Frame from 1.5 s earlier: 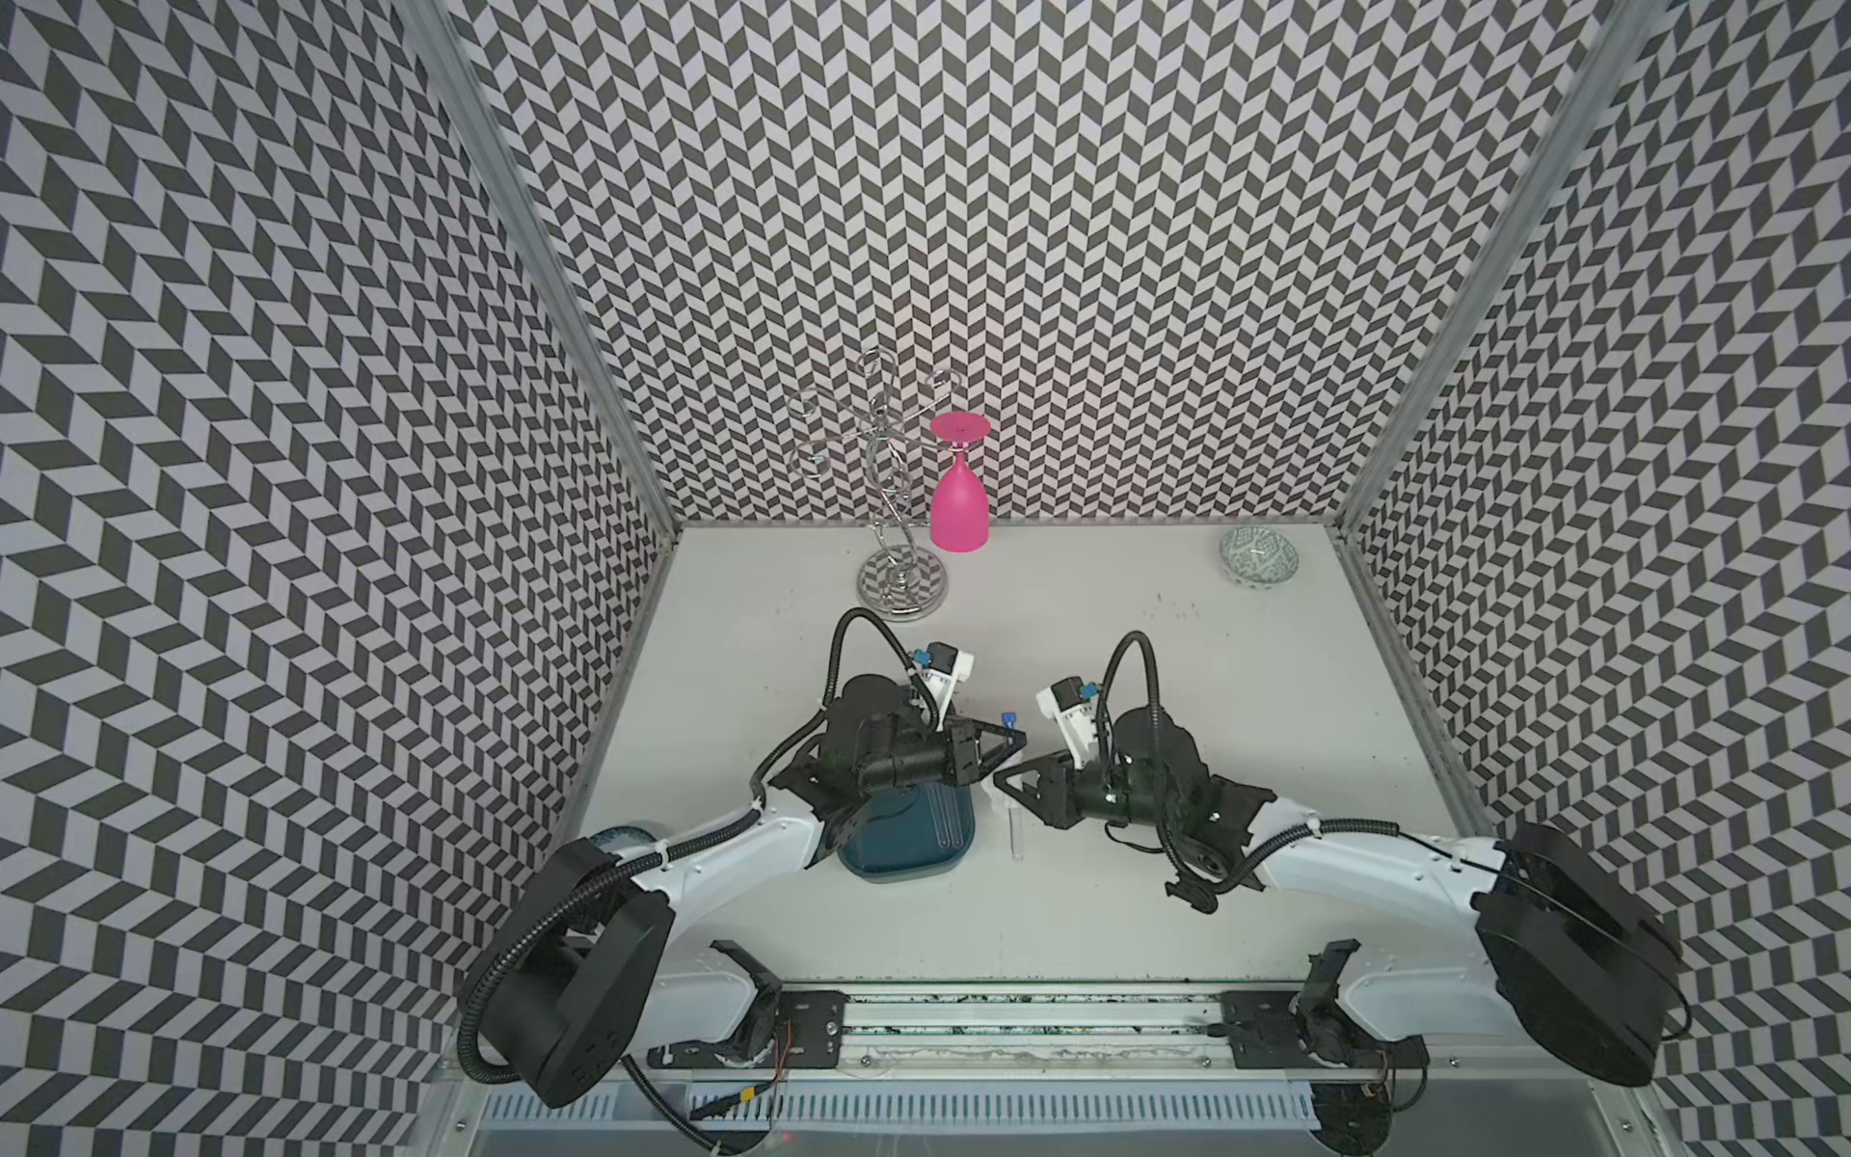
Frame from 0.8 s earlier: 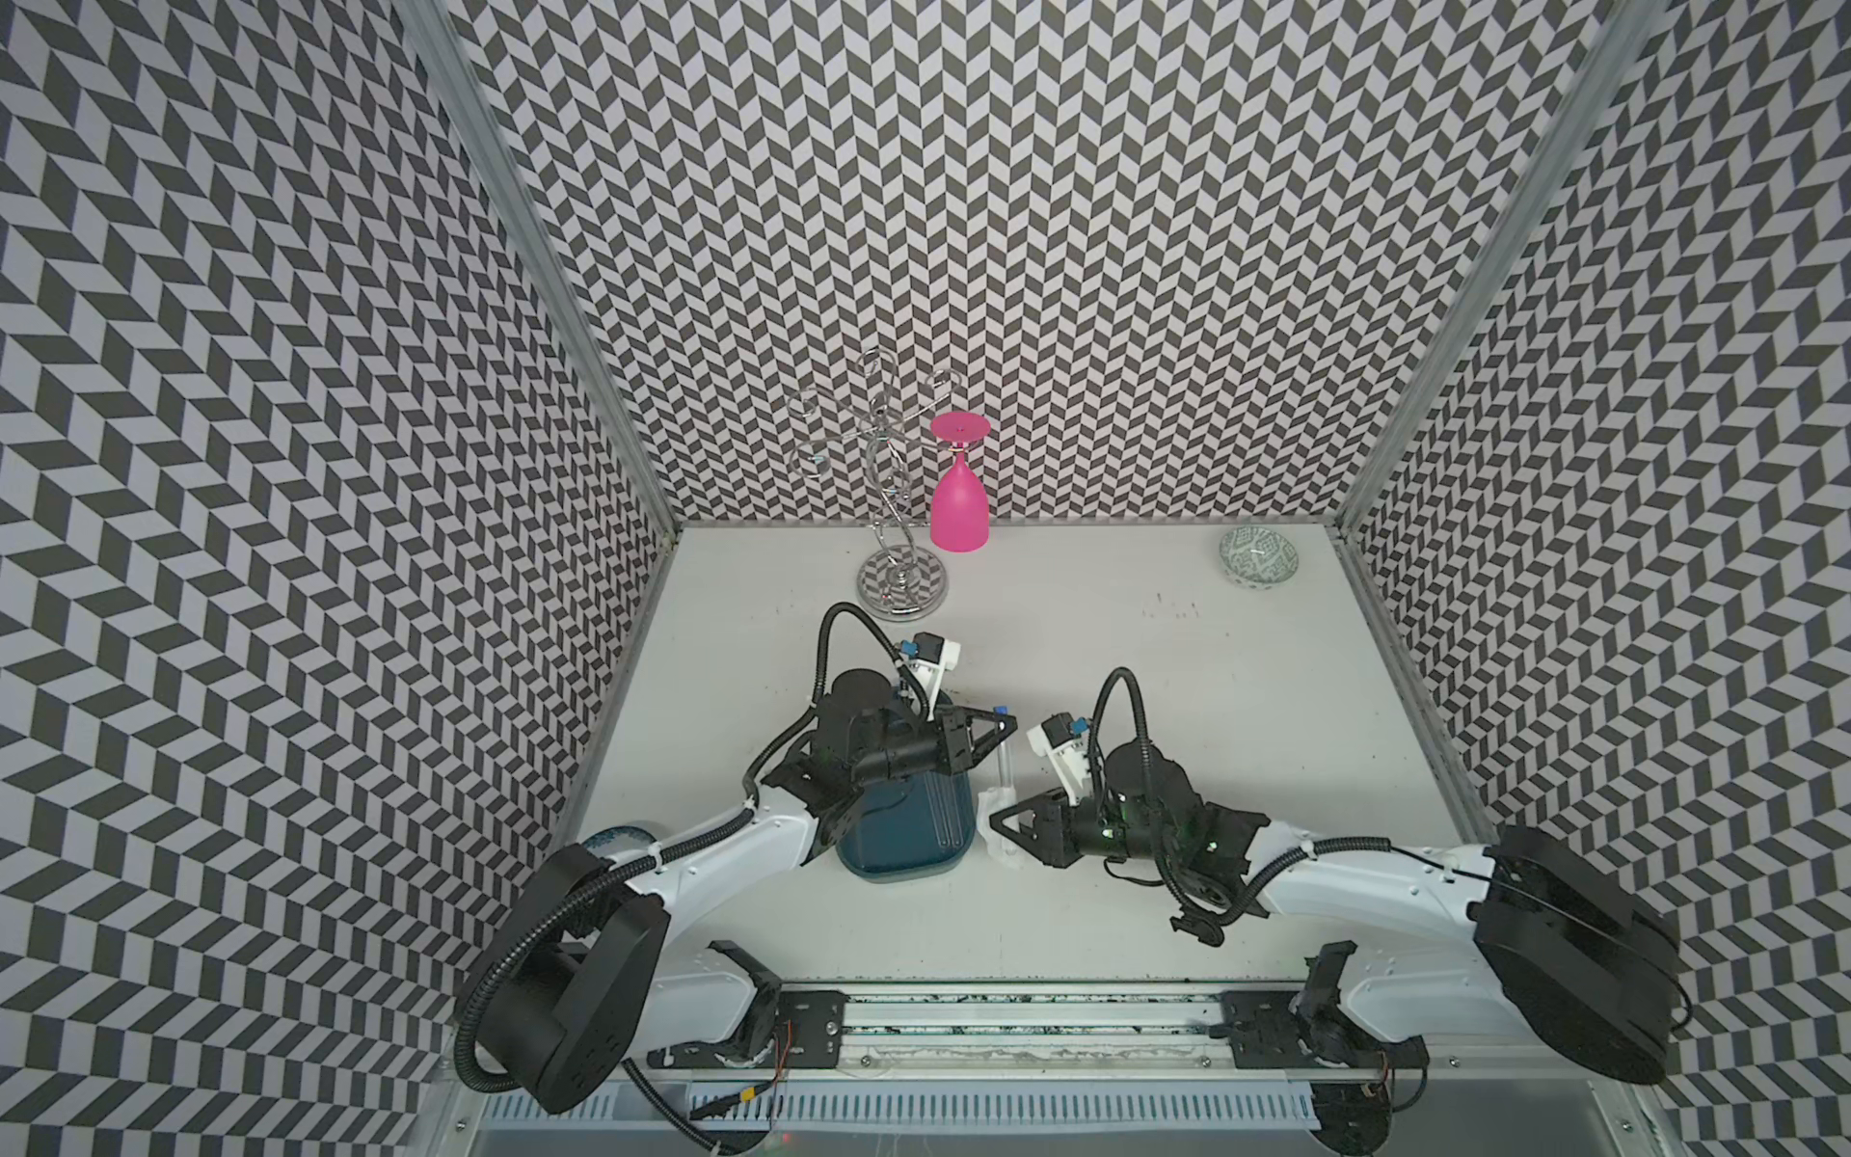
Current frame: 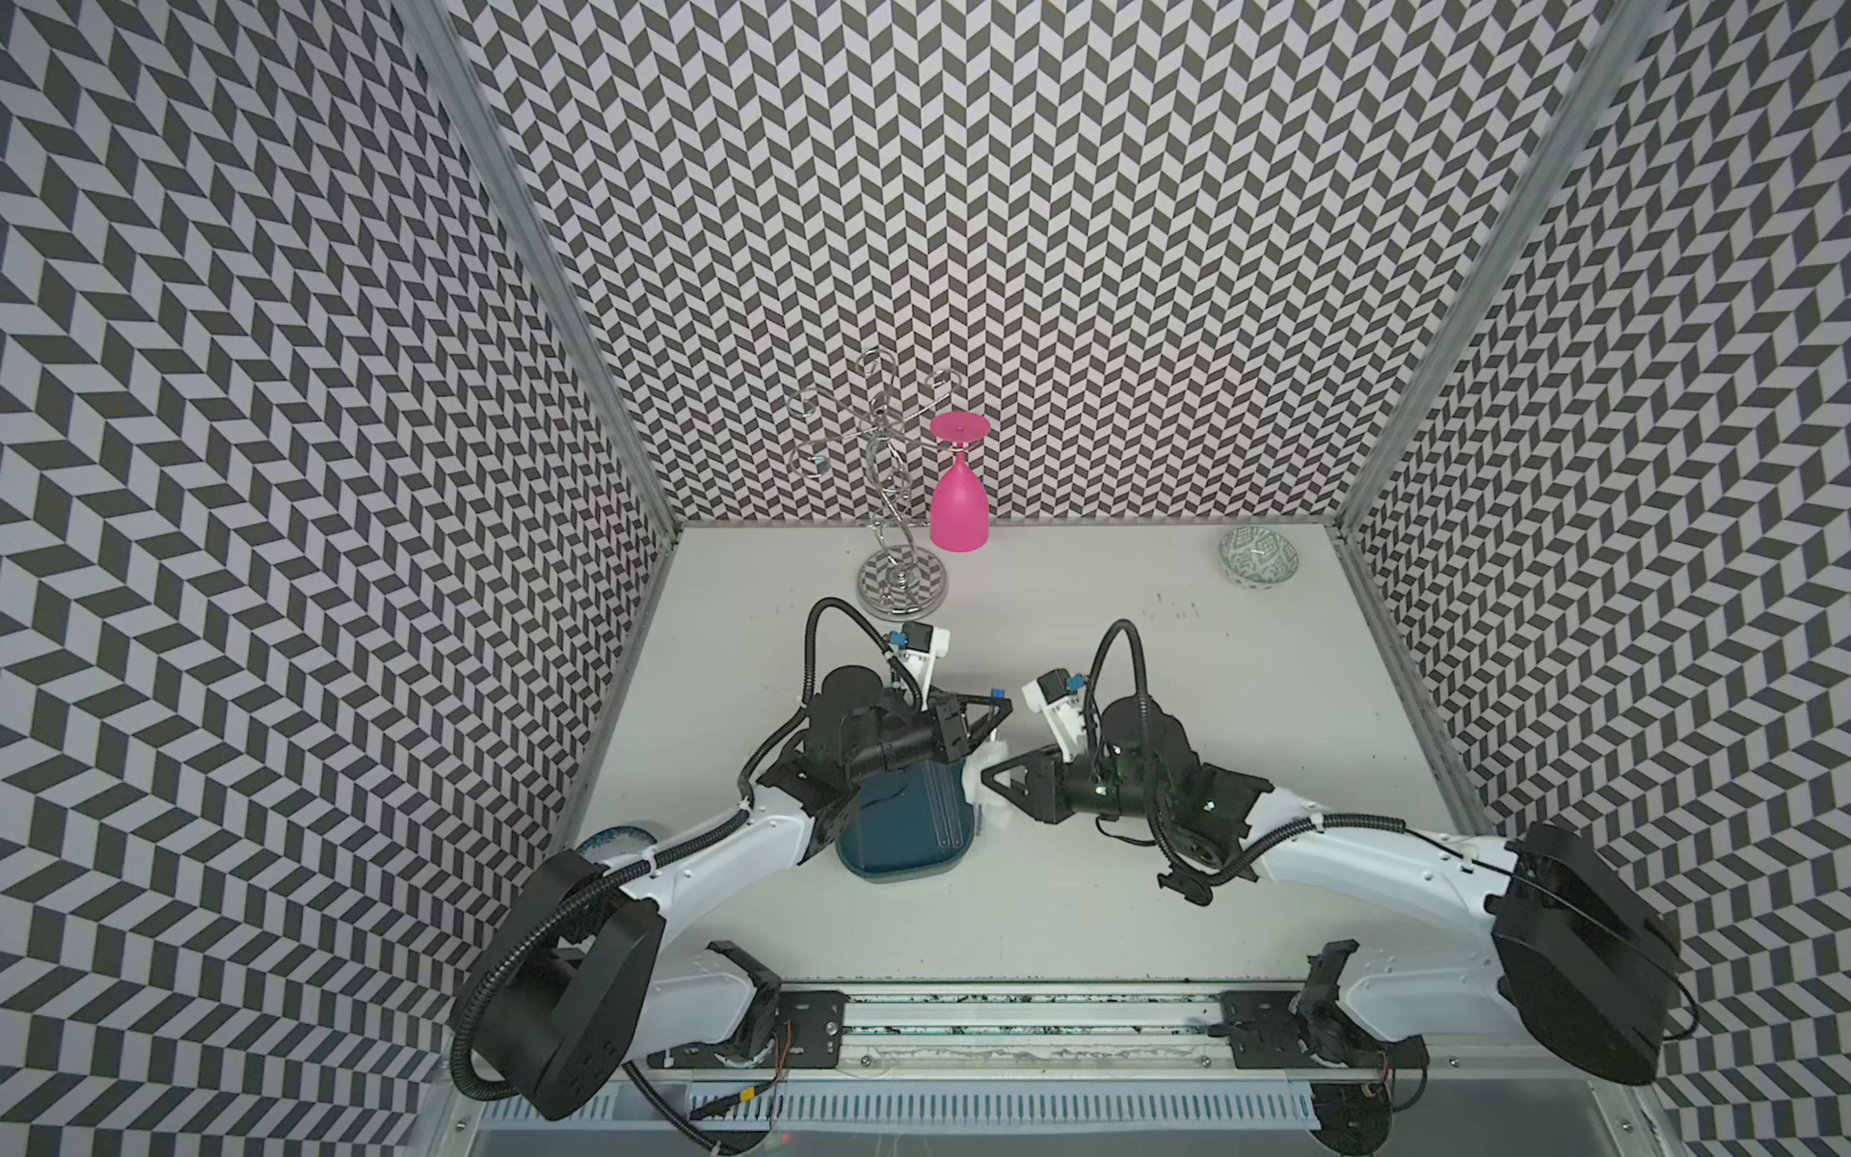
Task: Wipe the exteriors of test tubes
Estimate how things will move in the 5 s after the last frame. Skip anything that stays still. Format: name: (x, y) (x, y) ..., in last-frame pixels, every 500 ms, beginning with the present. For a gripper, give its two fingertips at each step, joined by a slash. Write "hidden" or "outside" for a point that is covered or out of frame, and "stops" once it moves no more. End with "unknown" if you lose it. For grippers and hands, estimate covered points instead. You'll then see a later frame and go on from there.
blue-capped test tube: (1001, 767) (997, 763) (994, 760) (992, 758) (999, 788) (1004, 823) (995, 801) (995, 787) stops
right gripper: (980, 769)/(983, 781) (979, 763)/(982, 774) (978, 756)/(981, 768) (976, 750)/(979, 761) (981, 775)/(983, 787) (982, 808)/(985, 820) (973, 789)/(976, 801) (978, 781)/(980, 793) (980, 781)/(983, 793) (983, 778)/(986, 790) (983, 749)/(986, 761)

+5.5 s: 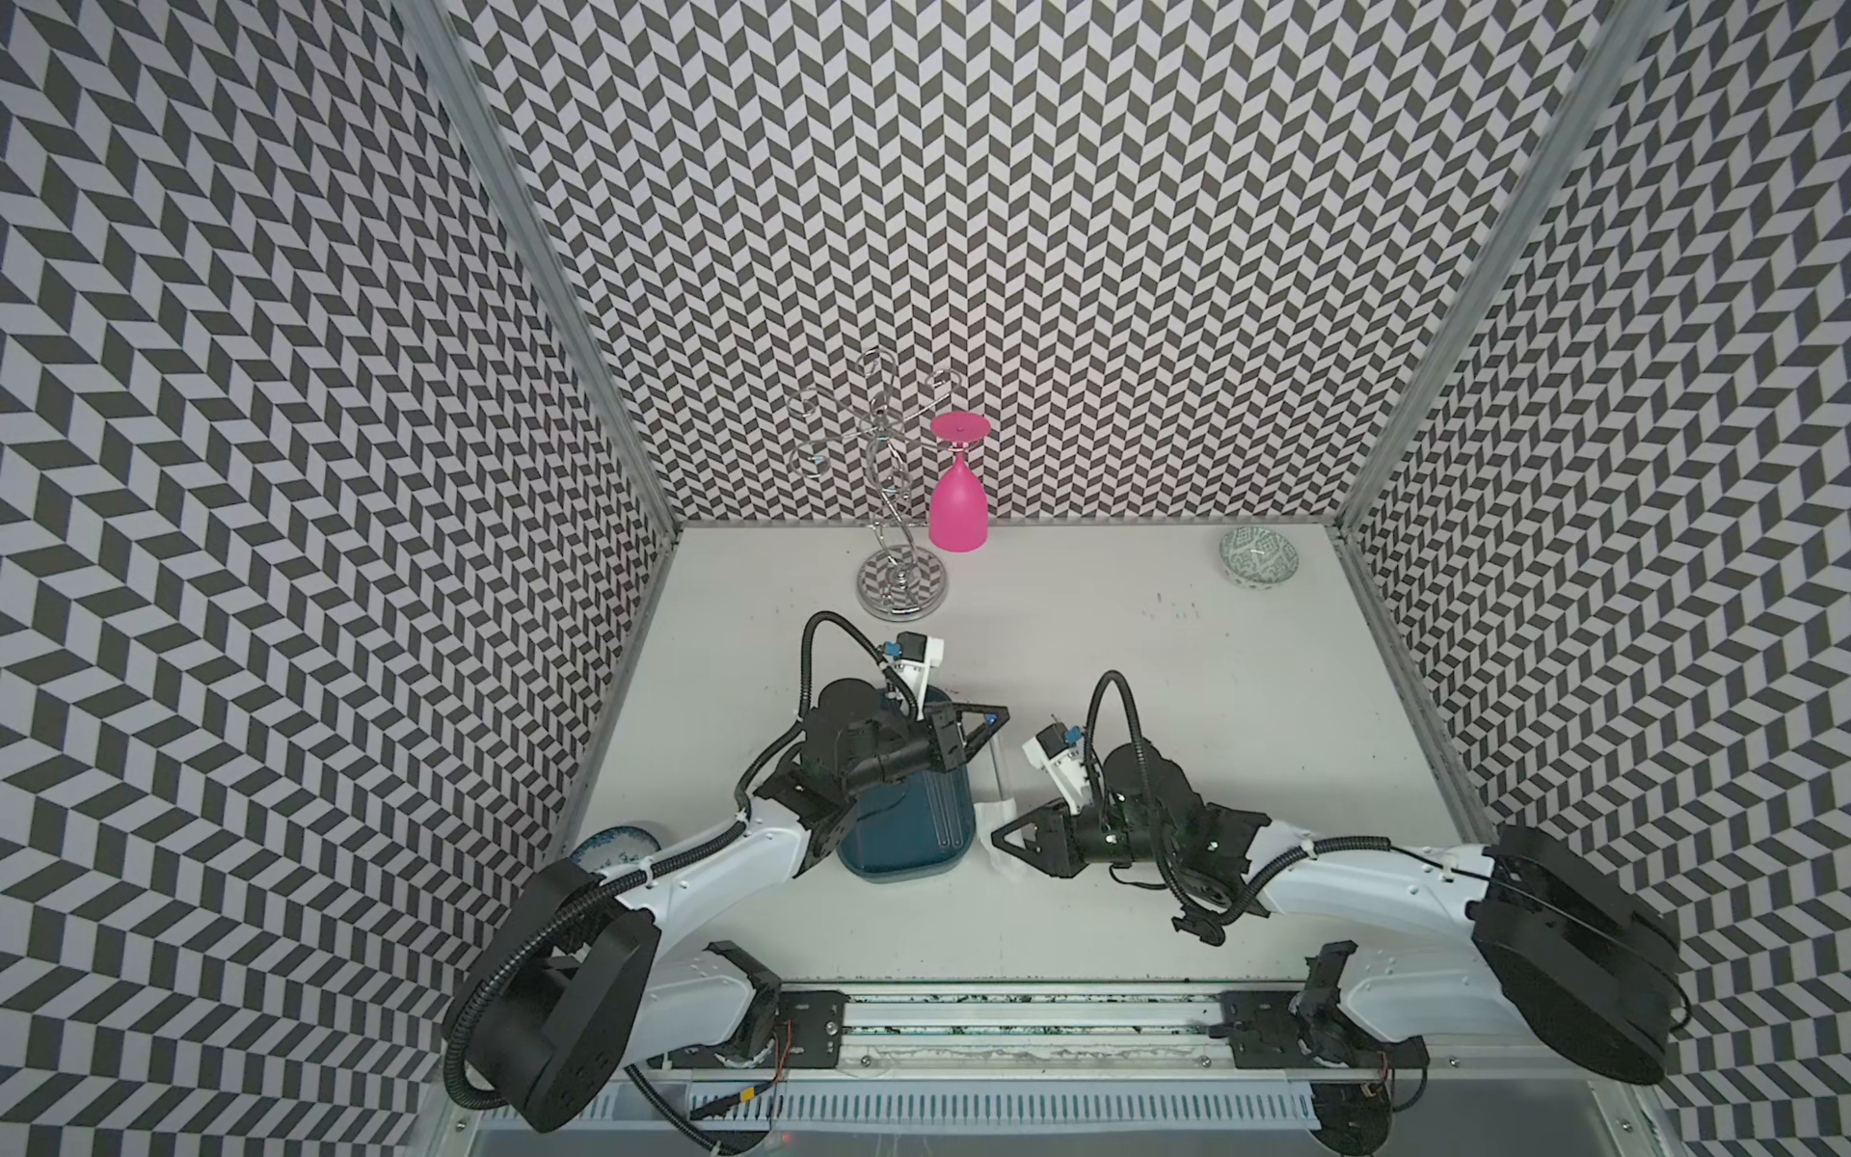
blue-capped test tube: (1001, 784) (998, 781) (996, 779) (992, 777) (980, 771) (934, 756) (899, 766) (899, 793) (879, 793) stops
white wipe cloth: (998, 833) (995, 837) (993, 840) (987, 806) (987, 786) (1021, 866) (1049, 823) (1059, 819) (1046, 808) (1032, 819) (1032, 819)
left gripper: (1006, 709)/(1006, 720) (1005, 707)/(1005, 718) (1004, 706)/(1004, 715) (1001, 703)/(1001, 713) (988, 694)/(988, 706) (938, 673)/(938, 686) (898, 690)/(894, 704) (902, 726)/(897, 740) (913, 713)/(907, 733) (861, 654)/(868, 699) (811, 656)/(828, 712)
right gripper: (989, 833)/(992, 845) (987, 837)/(989, 848) (984, 840)/(987, 852) (975, 802)/(978, 814) (974, 780)/(977, 791) (1013, 868)/(1016, 879) (1040, 821)/(1043, 833) (1050, 819)/(1053, 830) (1029, 778)/(1035, 792) (1096, 688)/(1102, 735) (1192, 665)/(1188, 723)

